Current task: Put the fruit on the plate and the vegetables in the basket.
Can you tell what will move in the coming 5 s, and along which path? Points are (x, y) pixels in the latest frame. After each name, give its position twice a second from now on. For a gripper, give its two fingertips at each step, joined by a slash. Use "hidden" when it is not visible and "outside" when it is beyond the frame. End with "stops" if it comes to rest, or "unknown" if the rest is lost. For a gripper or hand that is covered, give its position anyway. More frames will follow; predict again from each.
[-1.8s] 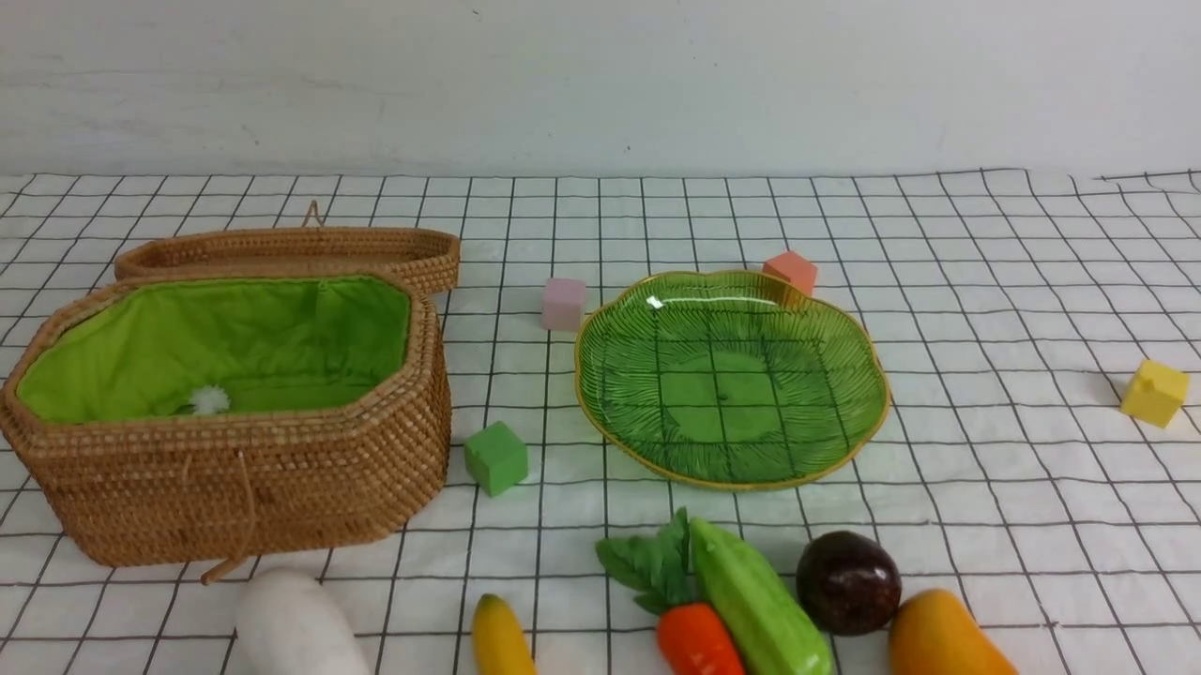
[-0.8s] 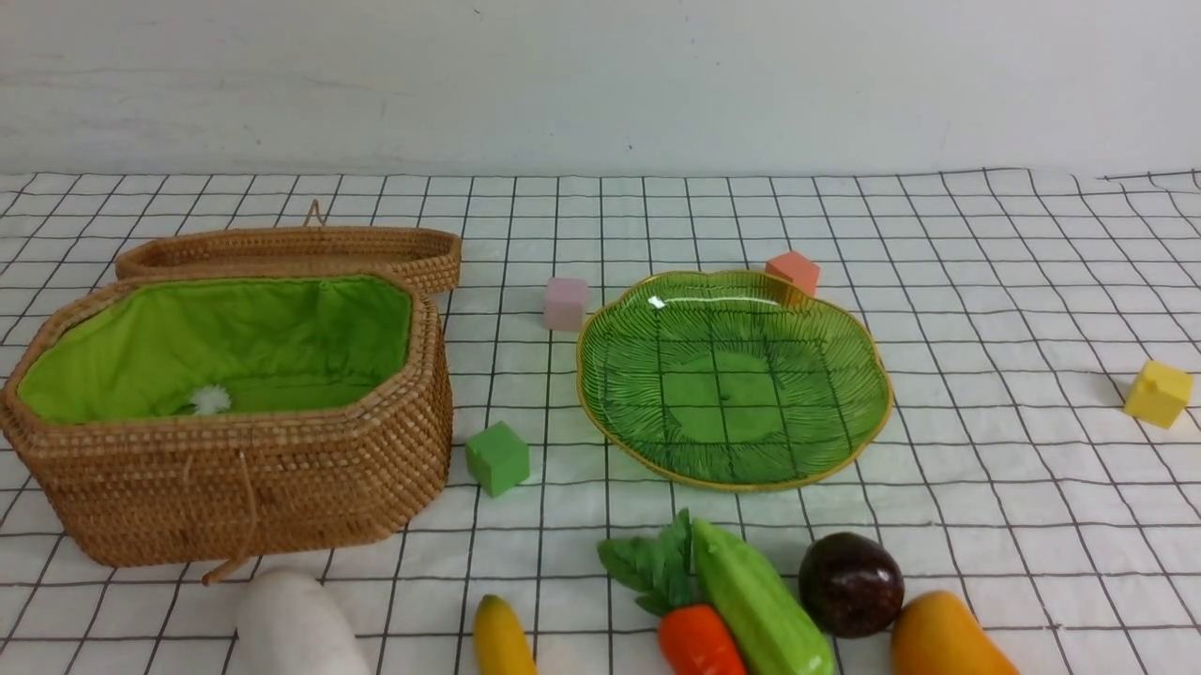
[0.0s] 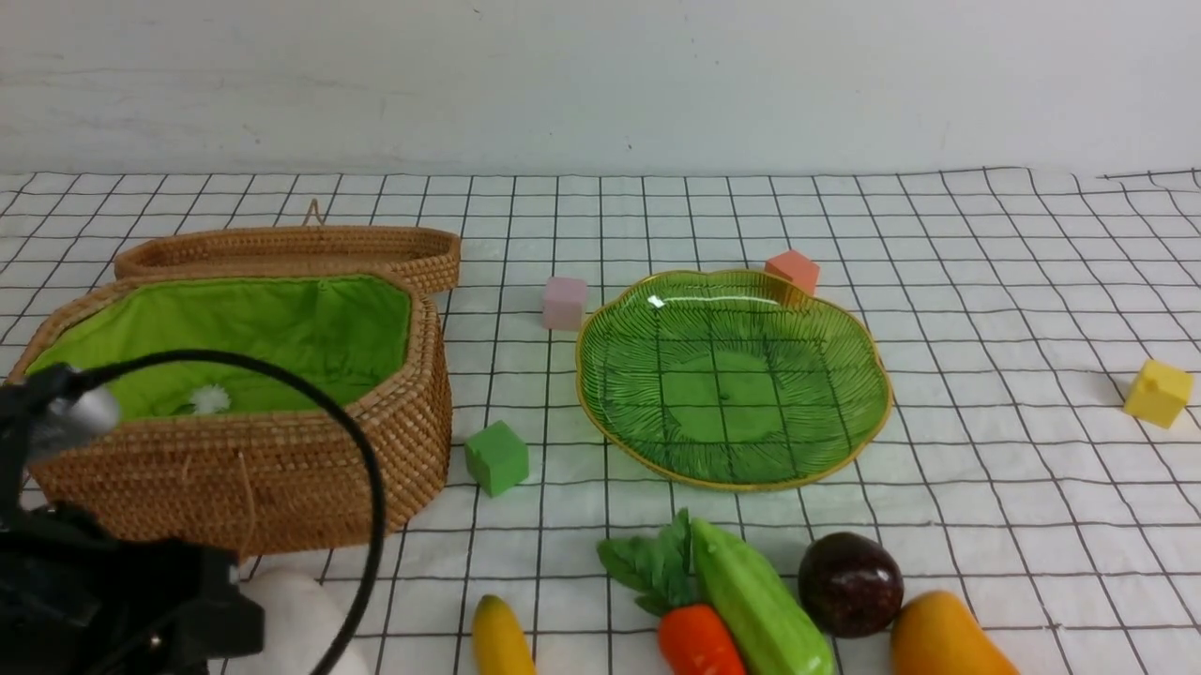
white radish with green leaves: (308, 649) (308, 656) (304, 549) (300, 441) (297, 334) hidden hidden (319, 394) stops
yellow banana: (510, 668) (510, 668) (510, 668) (510, 668) (510, 668) (510, 668) (510, 668) hidden (661, 602) (710, 387) (724, 385)
robot's left gripper: (195, 644)/(250, 630) outside/(336, 623) (284, 661)/(358, 612) (215, 367)/(285, 300) (262, 351)/(310, 280) (216, 305)/(295, 229) (401, 581)/(503, 535) outside (564, 610)/(618, 593) (625, 246)/(671, 224) (644, 343)/(715, 319)

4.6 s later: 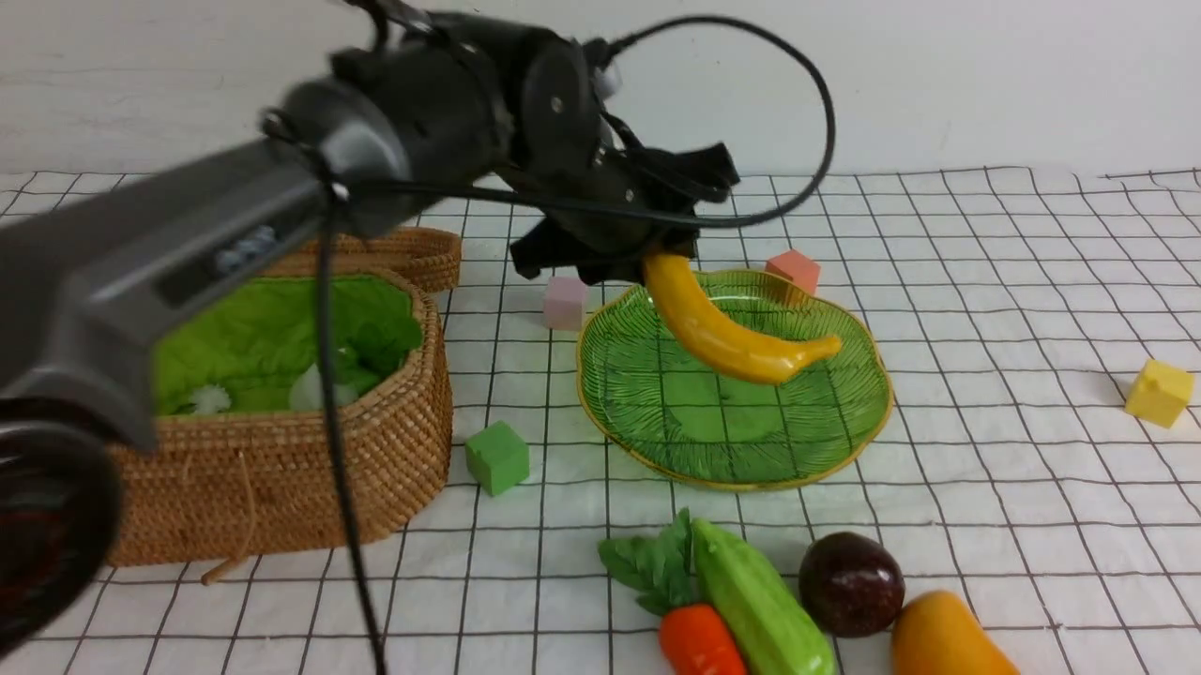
yellow banana: (723, 334) (724, 398) stops
orange carrot with green leaves: (696, 639) (696, 639) (696, 639) (696, 639) (695, 644) (627, 546) (372, 449) (203, 409) (218, 429) stops
robot's left gripper: (649, 269)/(693, 250) (631, 332)/(710, 310) (616, 521)/(729, 502) (661, 652)/(758, 621) (673, 670)/(732, 652) (619, 585)/(681, 567) (174, 306)/(223, 257) (137, 355)/(210, 278) outside outside outside

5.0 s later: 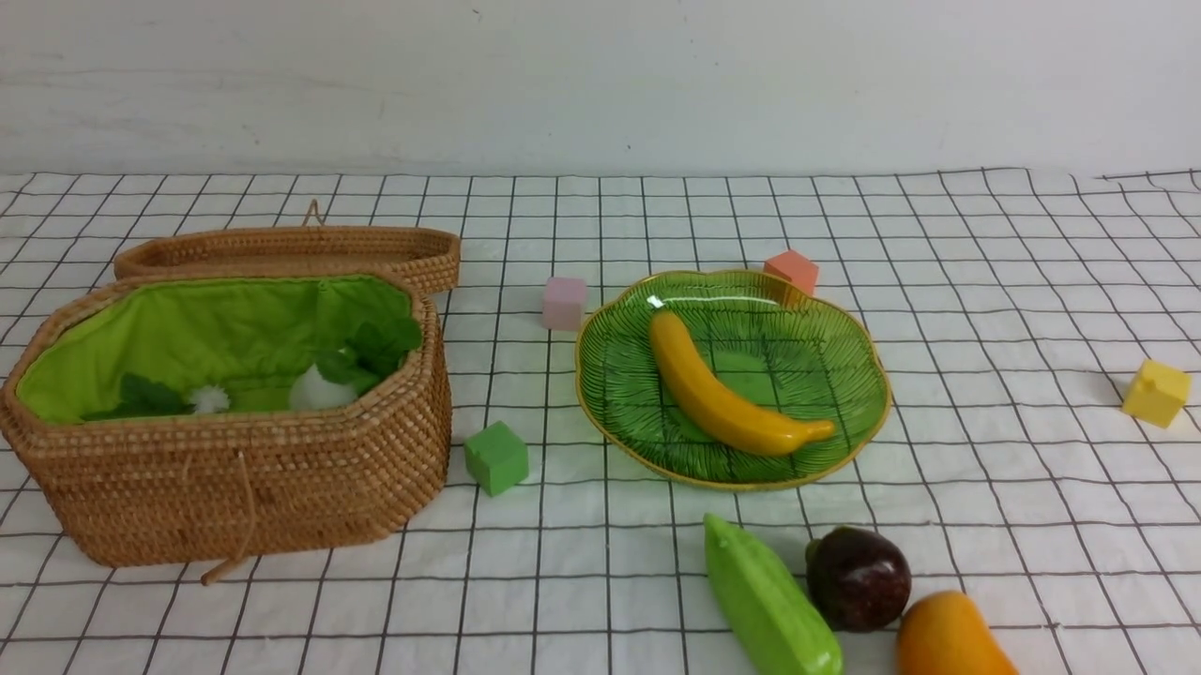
orange mango: (959, 658) (959, 658) (959, 658) (959, 658) (959, 658) (959, 658) (959, 658) (978, 568) (1001, 456) (969, 382) (853, 368)
robot's right gripper: outside outside outside outside outside outside (1157, 513)/outside outside outside (792, 218)/(864, 210) (719, 307)/(776, 294)

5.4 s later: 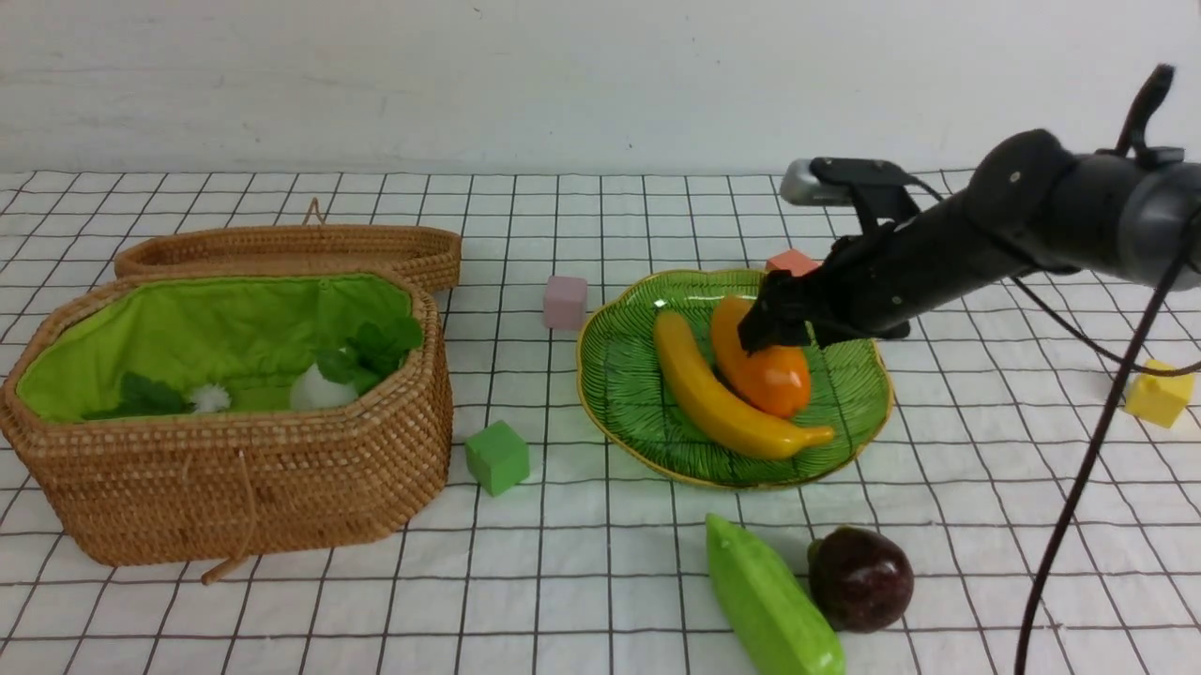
green gourd: (771, 604) (771, 604) (766, 606) (750, 612) (766, 605) (769, 604) (743, 579) (551, 409) (192, 176) (186, 361) hidden
dark purple round fruit: (859, 579) (861, 580) (866, 560) (859, 452) (837, 367) (830, 351) (828, 351) hidden (828, 351) stops
orange mango: (760, 356) (724, 349) stops
robot's right gripper: (744, 338)/(812, 331) (827, 399)/(897, 397) (815, 582)/(887, 575) (838, 379)/(902, 382) (800, 345)/(860, 342) (816, 311)/(884, 314) (735, 641)/(806, 611) (520, 447)/(559, 406) (151, 228)/(213, 197) (155, 316)/(237, 270) (317, 293)/(341, 263)

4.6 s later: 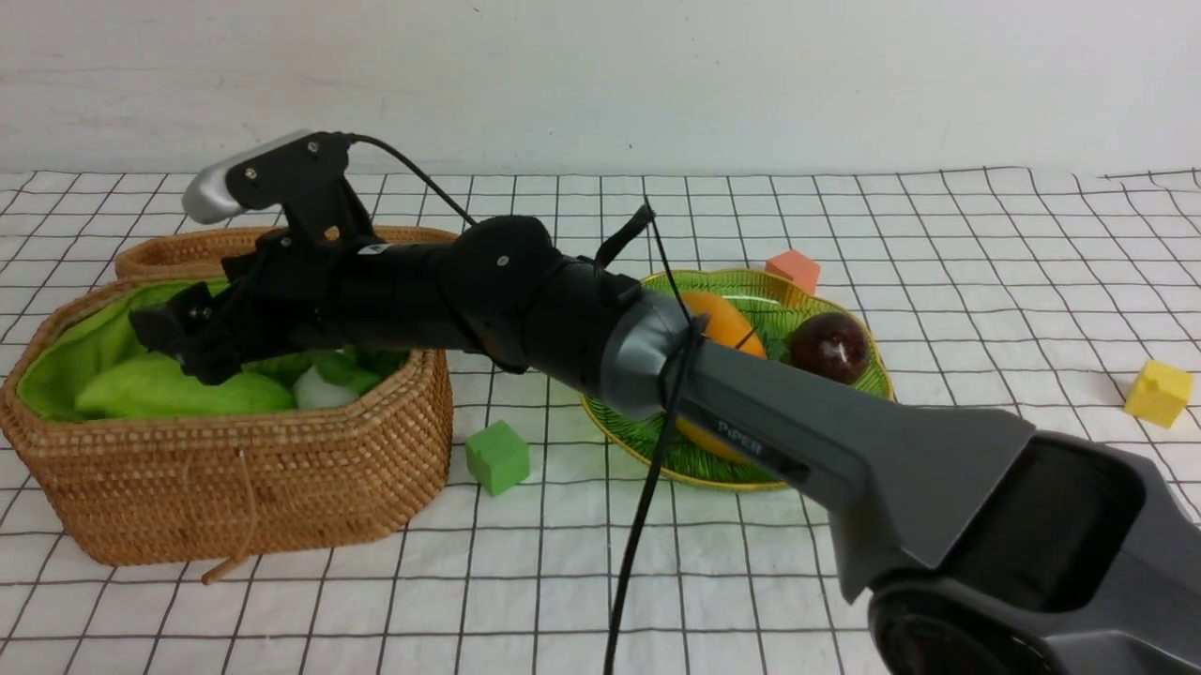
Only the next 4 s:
robot's right gripper: (143, 324)/(229, 273) (474, 205)/(485, 195) (918, 437)/(918, 437) (1143, 372)/(1143, 372) outside outside stops

